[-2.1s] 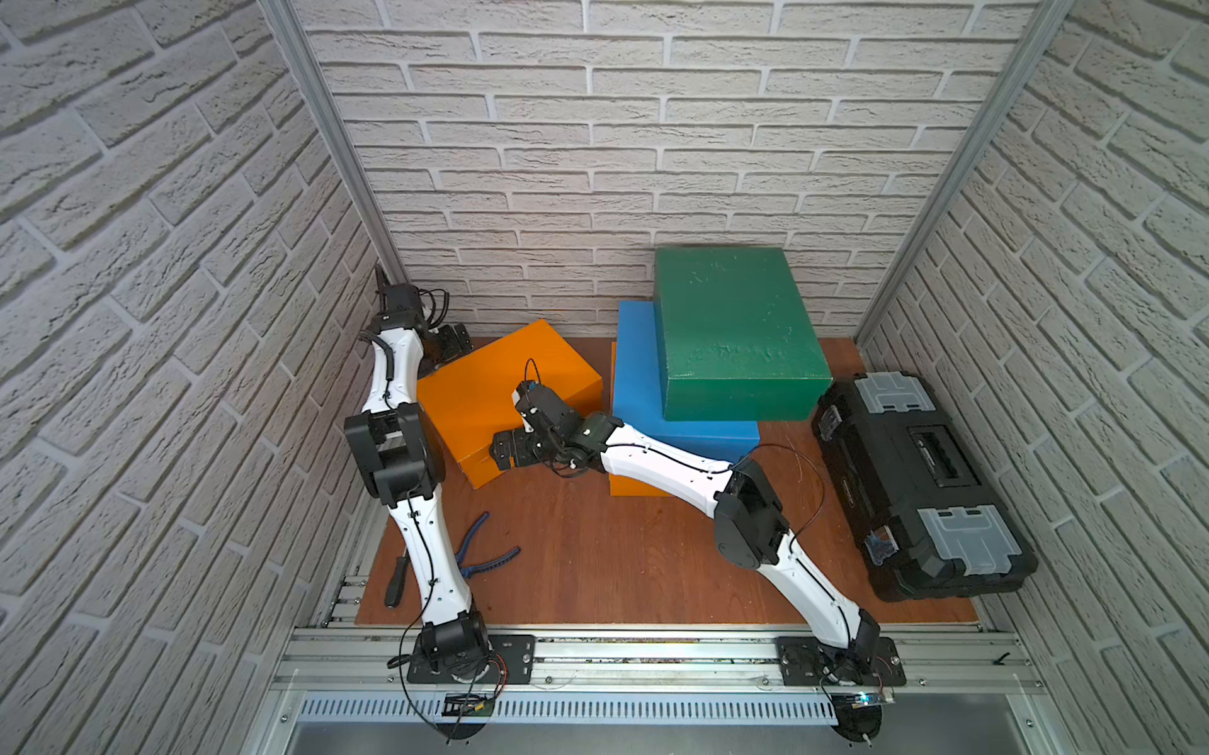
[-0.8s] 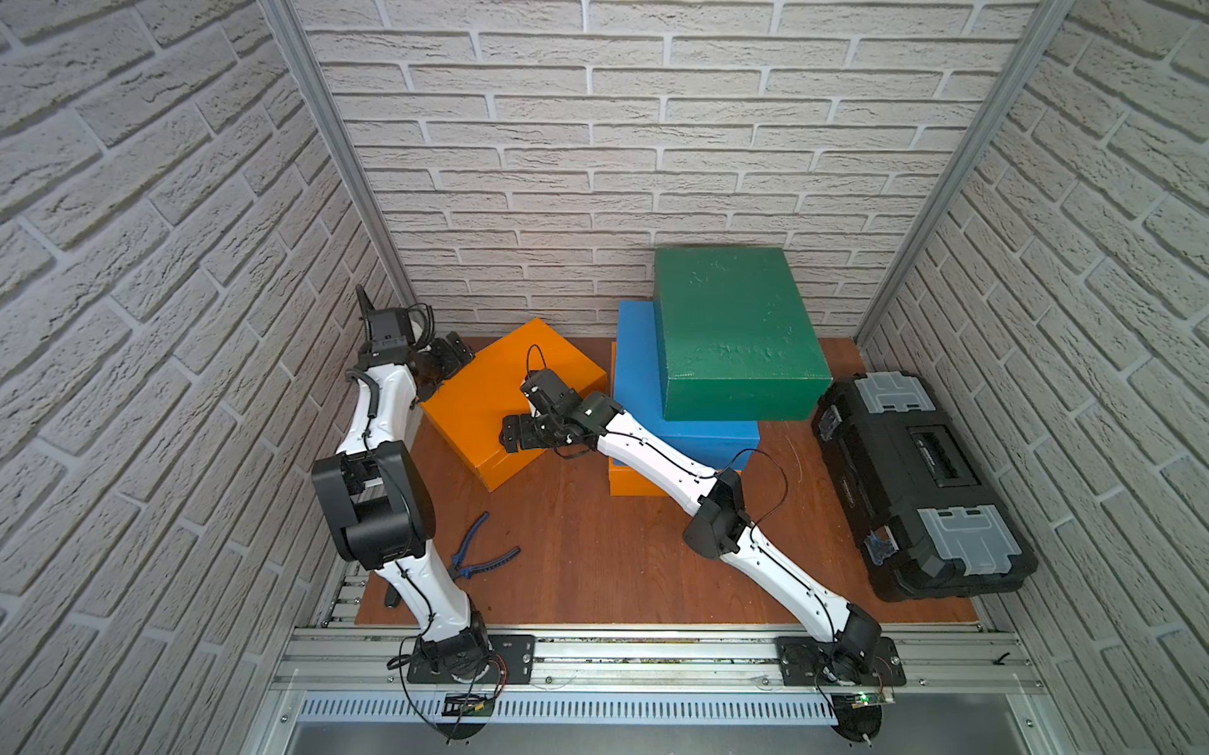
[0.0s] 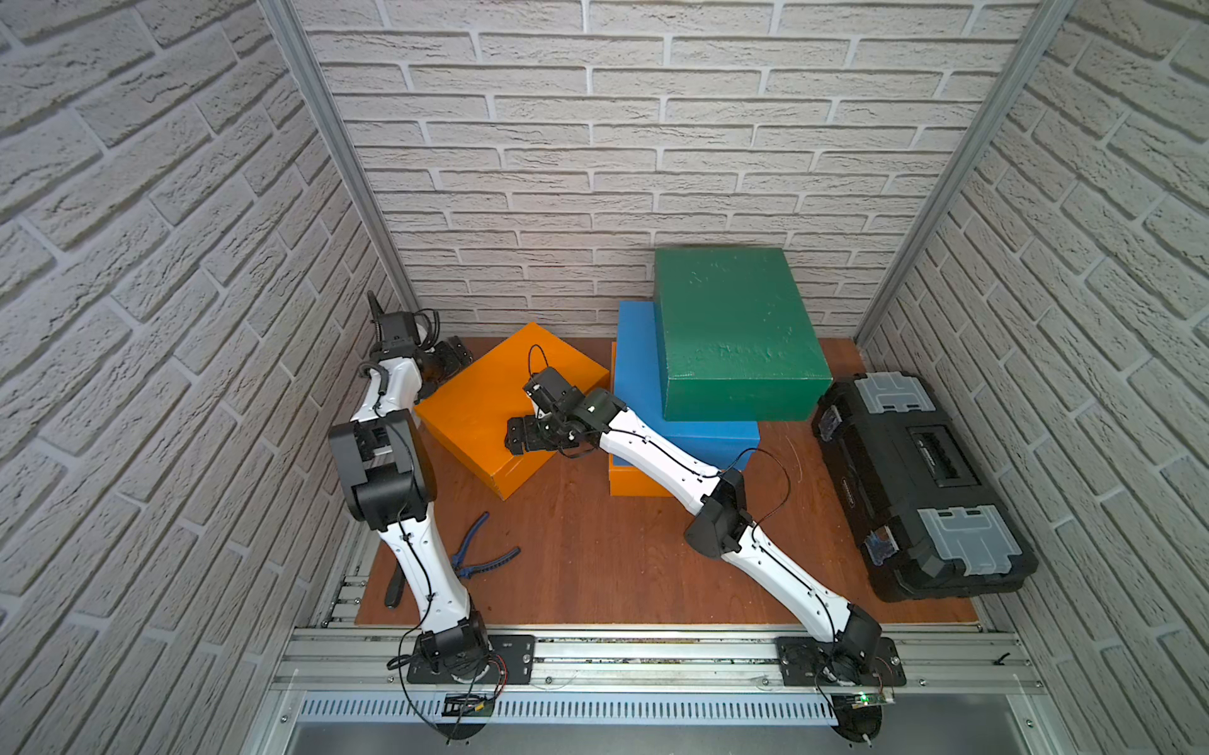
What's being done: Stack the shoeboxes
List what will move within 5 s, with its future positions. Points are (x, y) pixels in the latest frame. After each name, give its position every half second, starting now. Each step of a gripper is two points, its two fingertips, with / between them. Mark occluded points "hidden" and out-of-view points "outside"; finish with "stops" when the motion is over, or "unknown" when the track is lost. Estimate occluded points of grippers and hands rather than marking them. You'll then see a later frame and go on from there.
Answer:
orange shoebox: (512, 406) (504, 415) (508, 417) (507, 421) (508, 423) (510, 421) (508, 423) (507, 401) (500, 375) (505, 349) (523, 327)
robot's left gripper: (442, 379)/(474, 354) (436, 412)/(467, 382) (439, 414)/(468, 384) (443, 441)/(474, 408) (450, 440)/(478, 406) (454, 436)/(479, 403) (450, 437)/(474, 403) (449, 426)/(473, 390) (436, 406)/(462, 368) (435, 382)/(465, 343) (451, 358)/(486, 321)
robot's right gripper: (510, 439)/(549, 436) (523, 436)/(559, 433) (524, 434)/(565, 431) (529, 426)/(569, 424) (530, 425)/(570, 423) (532, 419)/(562, 421) (532, 411)/(555, 411) (533, 388)/(556, 385) (533, 367)/(555, 363) (543, 346)/(565, 341) (566, 329)/(589, 324)

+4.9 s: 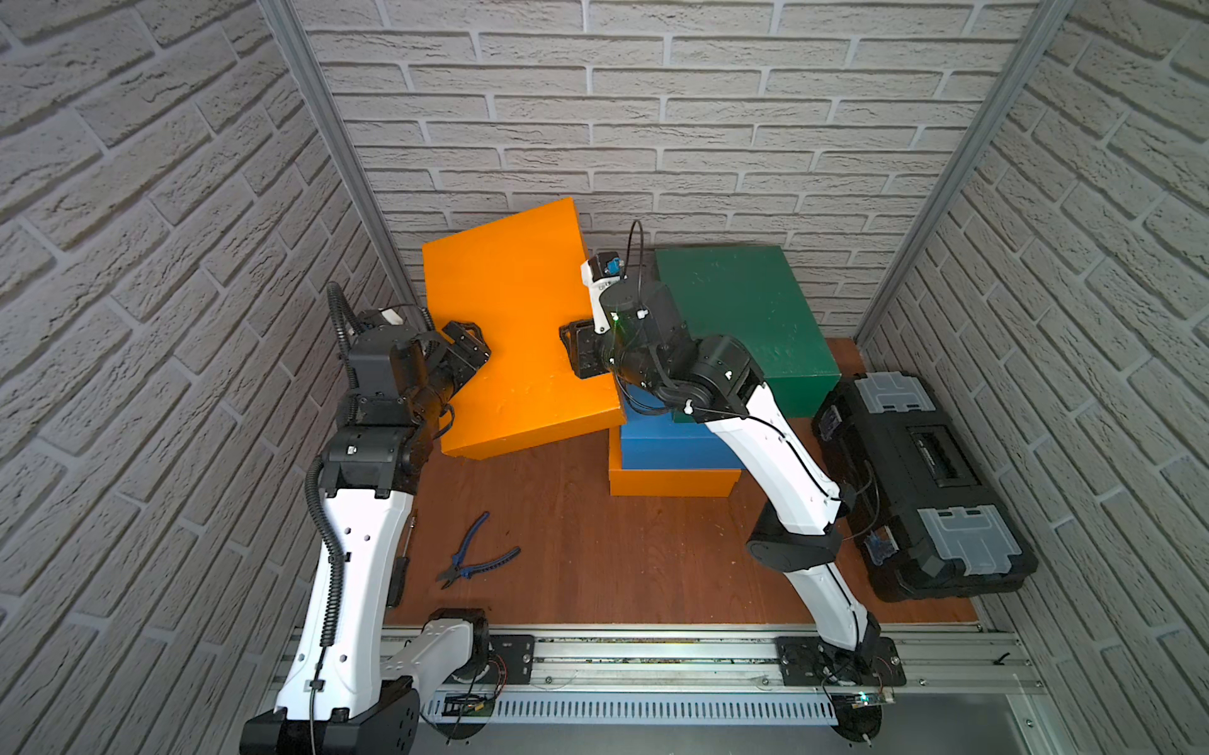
orange shoebox: (518, 332) (546, 307) (573, 290) (602, 278) (642, 279) (676, 286) (693, 285) (695, 289) (689, 300) stops
robot's left gripper: (446, 365)/(481, 328) (469, 333)/(510, 300) (492, 310)/(538, 280) (516, 296)/(564, 270) (549, 281)/(597, 258) (593, 268)/(639, 248) (612, 241)/(657, 219) (620, 232)/(665, 209) (639, 227)/(684, 205) (644, 227)/(689, 206) (573, 226)/(626, 209)
robot's right gripper: (559, 334)/(583, 329) (589, 314)/(614, 310) (616, 301)/(642, 299) (641, 296)/(666, 294) (673, 295)/(699, 294) (713, 294)/(738, 295) (734, 288)/(757, 292) (745, 287)/(770, 294) stops

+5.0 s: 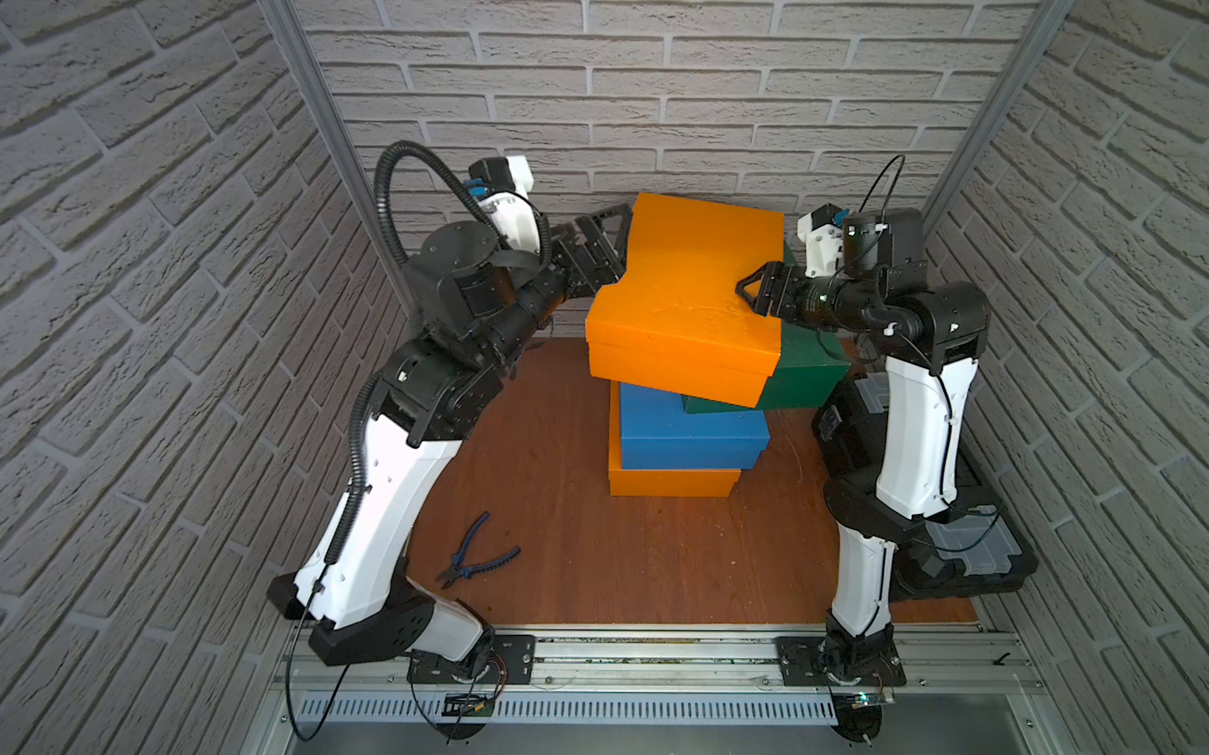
orange shoebox: (689, 300) (692, 300) (697, 299) (707, 296) (718, 294) stops
robot's left gripper: (573, 226)/(626, 209) (565, 272)/(619, 257) (598, 273)/(647, 256) (621, 262)/(669, 242) (633, 253)/(681, 233) stops
robot's right gripper: (744, 287)/(778, 299) (748, 287)/(782, 299) (748, 287)/(782, 299) (755, 284)/(792, 296) (769, 280)/(810, 293) (779, 279)/(821, 292) (825, 281)/(871, 297) (870, 281)/(909, 306) (864, 293)/(890, 313) (852, 311)/(857, 315) (823, 312)/(828, 314)

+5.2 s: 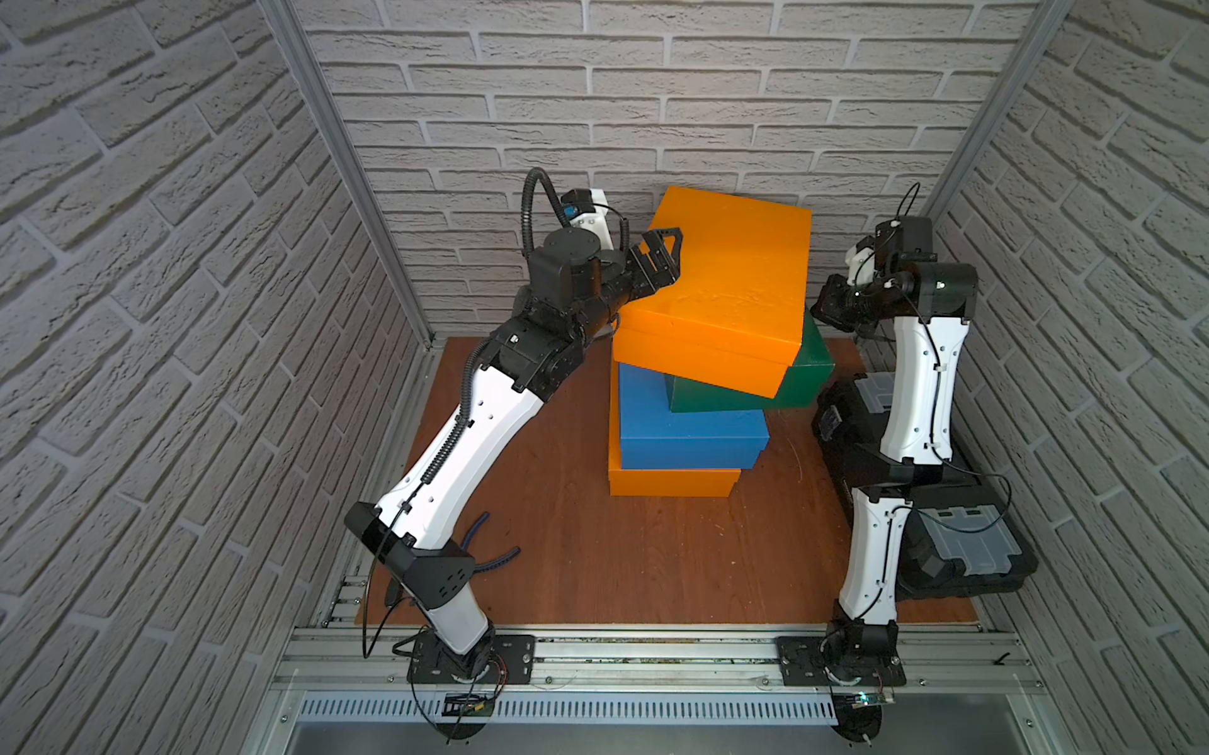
orange shoebox: (716, 293) (703, 296) (703, 296) (703, 296) (703, 296) (703, 296) (703, 296) (703, 296) (703, 296) (699, 296) (691, 294)
green shoebox: (739, 332) (705, 334) (705, 334) (705, 334) (705, 334) (705, 334) (705, 334) (705, 334) (705, 334) (701, 335) (692, 337)
robot's left gripper: (630, 252)/(679, 233) (620, 254)/(668, 233) (609, 246)/(659, 226) (582, 260)/(634, 241) (570, 282)/(620, 264) (546, 291)/(598, 271) (523, 324)/(564, 296) (522, 364)/(557, 334) (547, 407)/(577, 378) (573, 430)/(601, 401) (576, 449)/(604, 420)
robot's right gripper: (812, 312)/(817, 314) (777, 314)/(781, 316) (816, 298)/(821, 301) (967, 302)/(975, 305) (977, 468)/(987, 471) (857, 425)/(868, 429) (830, 405)/(832, 407) (794, 417)/(796, 418) (757, 443)/(758, 443) (741, 445)/(741, 445) (724, 448)/(724, 448)

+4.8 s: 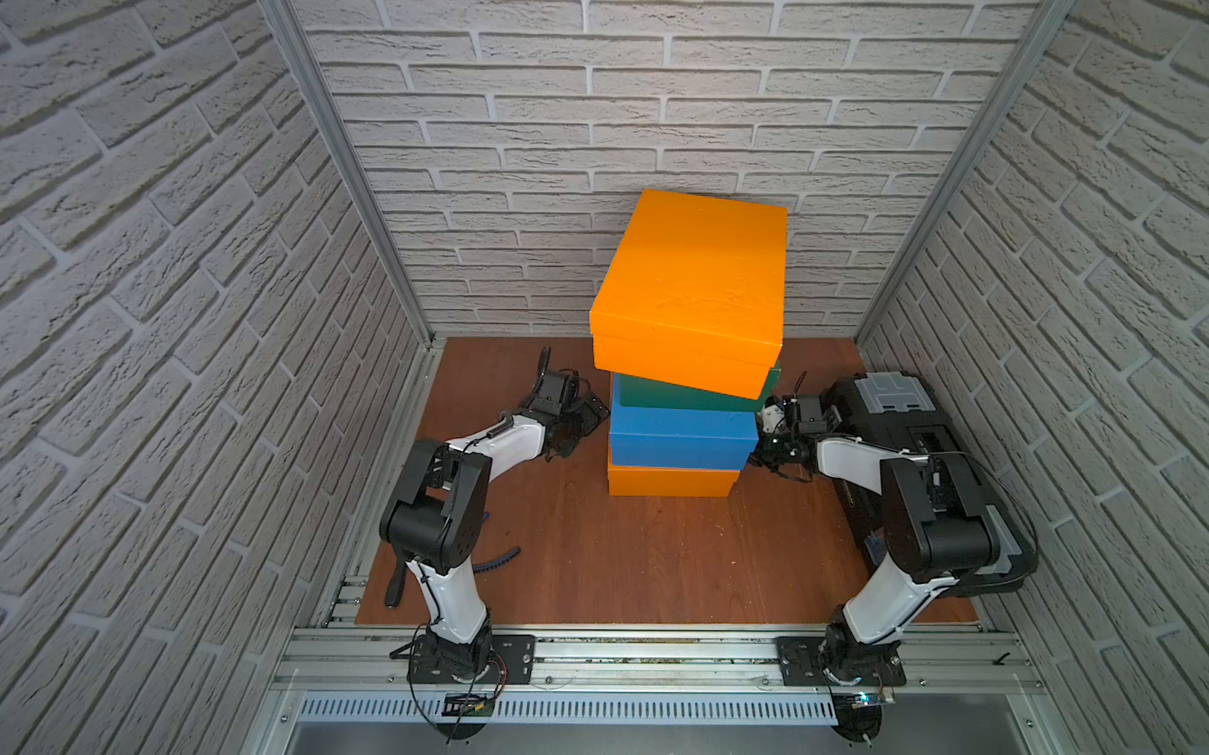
orange shoebox: (693, 294) (687, 294) (670, 298) (665, 300) (661, 301) (657, 302) (657, 302) (656, 302) (645, 311) stops
green shoebox: (695, 336) (688, 337) (674, 341) (670, 343) (668, 345) (665, 345) (665, 345) (661, 345) (652, 351) stops
blue shoebox: (680, 387) (673, 388) (660, 391) stops
robot's left gripper: (578, 439)/(606, 410) (573, 451)/(602, 421) (560, 460)/(588, 429) (552, 470)/(583, 440) (533, 468)/(564, 438) (536, 475)/(567, 444) (531, 413)/(563, 383) (547, 405)/(581, 377) (539, 420)/(574, 392) (541, 428)/(574, 399) (544, 430)/(578, 401)
robot's right gripper: (726, 447)/(727, 448) (719, 449)/(719, 450) (707, 454)/(708, 455) (713, 461)/(714, 462) (723, 445)/(725, 446) (715, 448)/(717, 449) (753, 400)/(755, 401) (730, 380)/(732, 381) (722, 394)/(724, 394) (726, 409)/(729, 410) (730, 415)/(733, 416)

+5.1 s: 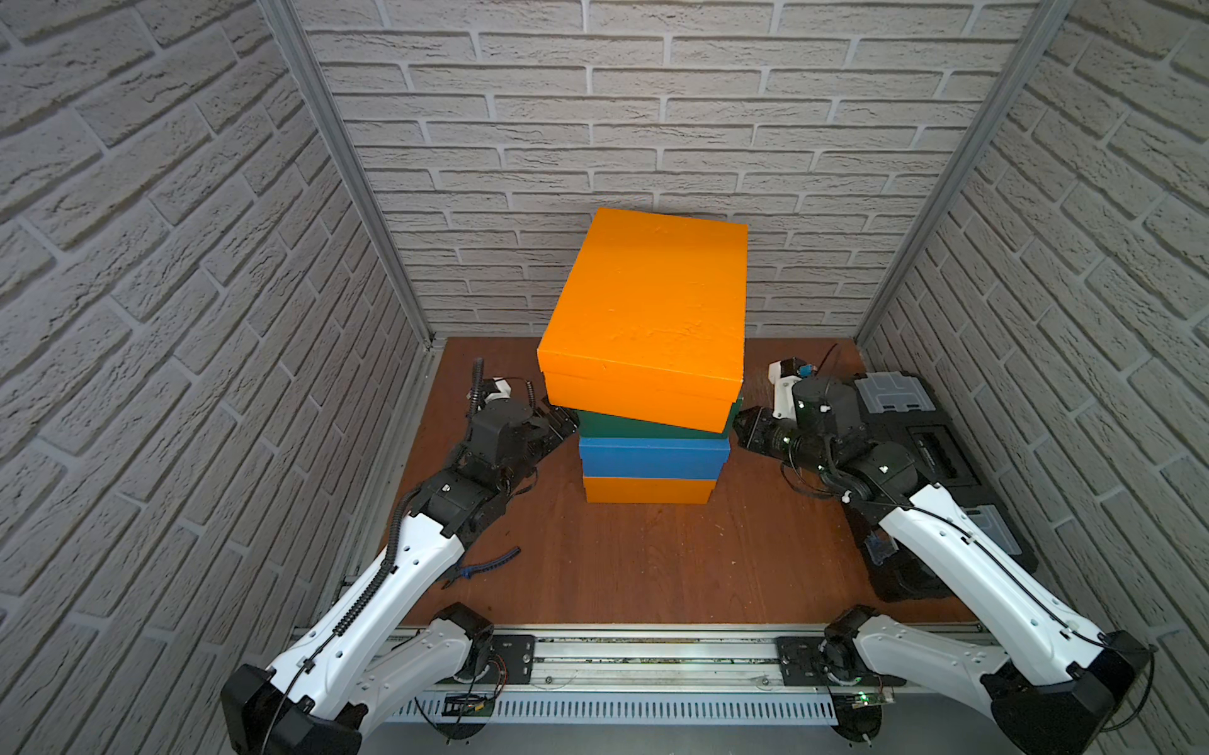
robot's left gripper: (540, 430)/(575, 401) (544, 433)/(578, 404) (542, 438)/(577, 409) (545, 442)/(581, 415) (518, 445)/(556, 417) (494, 420)/(533, 391) (524, 386)/(564, 360) (529, 374)/(571, 348) (528, 380)/(569, 353) stops
robot's right gripper: (728, 419)/(730, 420) (733, 429)/(736, 430) (732, 427)/(735, 428) (745, 426)/(747, 427) (734, 435)/(736, 436) (757, 411)/(760, 412) (745, 363)/(748, 363) (750, 352)/(754, 352) stops

